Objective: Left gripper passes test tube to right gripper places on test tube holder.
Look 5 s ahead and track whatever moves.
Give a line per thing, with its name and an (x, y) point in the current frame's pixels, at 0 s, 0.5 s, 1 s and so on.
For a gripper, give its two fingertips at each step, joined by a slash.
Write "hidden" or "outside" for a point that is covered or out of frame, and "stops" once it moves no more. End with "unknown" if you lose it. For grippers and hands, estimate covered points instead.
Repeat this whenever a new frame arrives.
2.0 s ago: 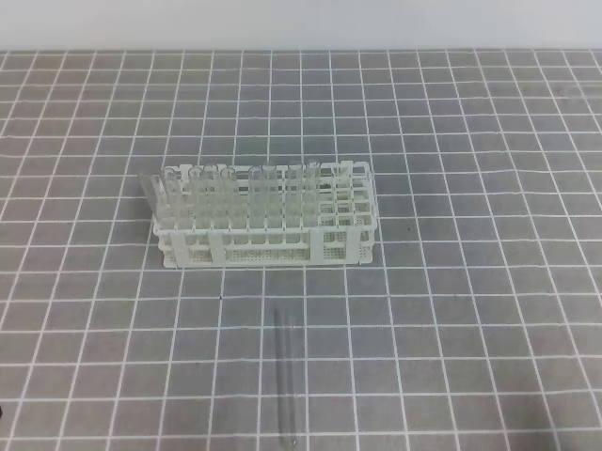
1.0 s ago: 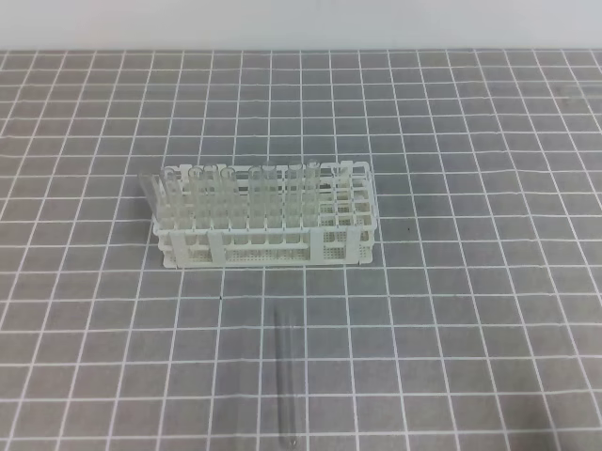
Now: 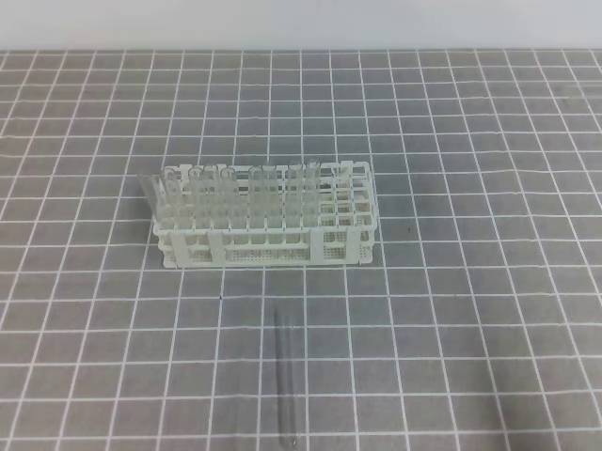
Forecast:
clear glass test tube: (286, 377) (286, 377) (286, 377) (286, 377) (286, 377) (286, 377) (286, 377) (285, 375) (282, 373) (286, 353) (297, 263)
left gripper: outside outside outside outside (256, 365)/(314, 386) (249, 372)/(318, 397) (251, 387)/(309, 407) (254, 395)/(295, 409) (257, 396)/(278, 407) (264, 374)/(277, 383) (281, 271)/(296, 281)

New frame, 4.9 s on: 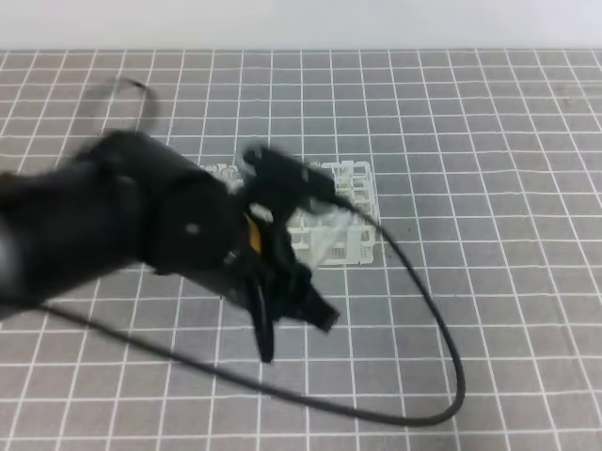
clear glass test tube: (304, 277) (270, 207) (183, 235) (205, 221) (231, 231) (239, 231) (241, 230) (247, 229) (245, 225) (242, 228) (280, 222)
left gripper: (290, 282)/(304, 290) (246, 229)/(266, 243) (179, 256)/(202, 268) (202, 238)/(225, 251) (226, 245)/(248, 258) (232, 245)/(254, 259) (234, 245)/(256, 259) (239, 246)/(261, 260) (240, 243)/(263, 257) (236, 240)/(263, 268) (204, 255)/(243, 302)
right gripper: outside (557, 308)/(560, 290) (401, 269)/(404, 251) (364, 214)/(372, 197) (308, 206)/(352, 166) (225, 193)/(285, 147) (197, 183)/(252, 145) (191, 171)/(235, 144) (200, 163)/(230, 146) (198, 165)/(225, 151) (235, 158)/(262, 146)

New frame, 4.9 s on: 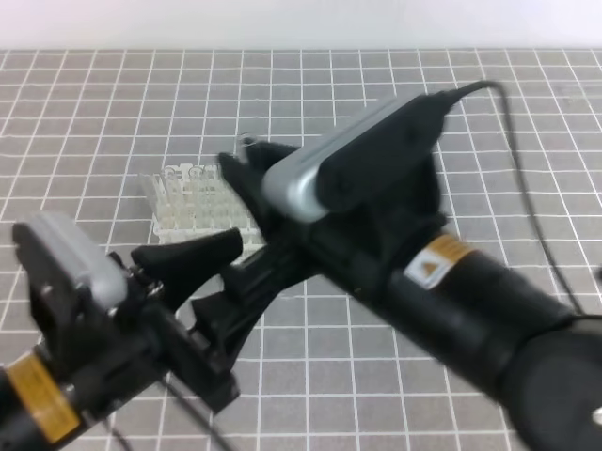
clear glass test tube: (266, 223) (336, 220) (340, 220) (341, 219) (350, 213) (382, 178) (366, 135) (345, 140) (336, 145) (340, 150) (341, 151)
left gripper: (237, 239)/(279, 289) (71, 322)/(97, 350) (56, 383)/(79, 399) (52, 383)/(74, 397) (49, 382)/(71, 396) stops
right gripper: (222, 159)/(248, 147) (289, 157)/(316, 142) (293, 158)/(320, 143) (293, 158)/(320, 143) (303, 153)/(330, 139) (345, 125)/(371, 114) (340, 85)/(363, 76) (323, 94)/(344, 87) (314, 102)/(335, 95) (320, 108)/(341, 101) (322, 109)/(343, 102)

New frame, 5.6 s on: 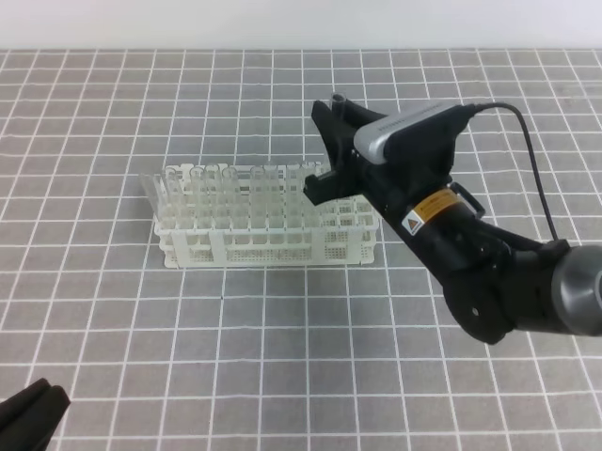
clear glass test tube: (338, 149) (338, 159) (338, 164) (334, 181) (328, 204) stops
right gripper: (317, 106)/(338, 100) (320, 118)/(339, 112) (321, 124)/(340, 118) (328, 114)/(355, 104) (352, 110)/(390, 95) (427, 163)/(456, 147) (502, 215)/(523, 198) outside outside outside outside

